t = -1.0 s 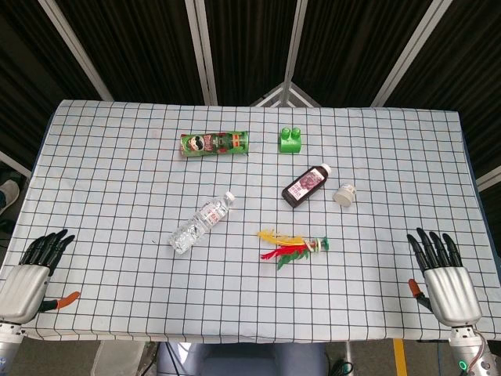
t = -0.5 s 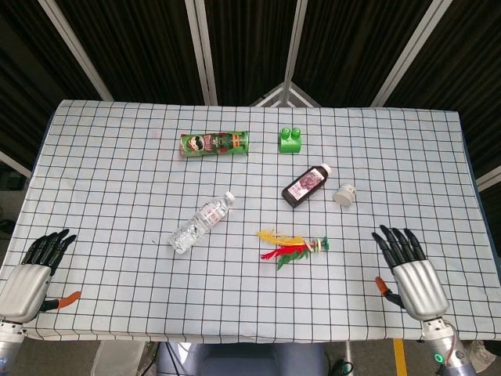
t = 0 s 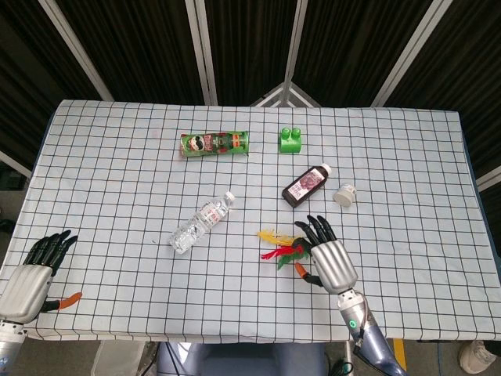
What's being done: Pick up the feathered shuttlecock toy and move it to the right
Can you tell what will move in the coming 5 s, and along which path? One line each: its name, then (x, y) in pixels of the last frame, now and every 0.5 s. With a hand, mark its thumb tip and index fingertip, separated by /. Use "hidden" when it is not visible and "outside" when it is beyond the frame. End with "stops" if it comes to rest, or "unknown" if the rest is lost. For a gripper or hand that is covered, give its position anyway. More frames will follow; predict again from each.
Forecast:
colorful feathered shuttlecock: (294, 248) (294, 248) (294, 248) (294, 248) (295, 246) (312, 234) (353, 220) (336, 222) (323, 224) (333, 227) (333, 227)
right robot hand: (297, 264)/(294, 245) (273, 265)/(269, 249) (261, 266)/(259, 254) (263, 262)/(262, 254) (268, 255)/(269, 250) (292, 237)/(295, 233) (342, 219)/(347, 217) (335, 216)/(340, 215) (326, 215)/(332, 215) (345, 220)/(366, 196) (392, 251)/(403, 207)

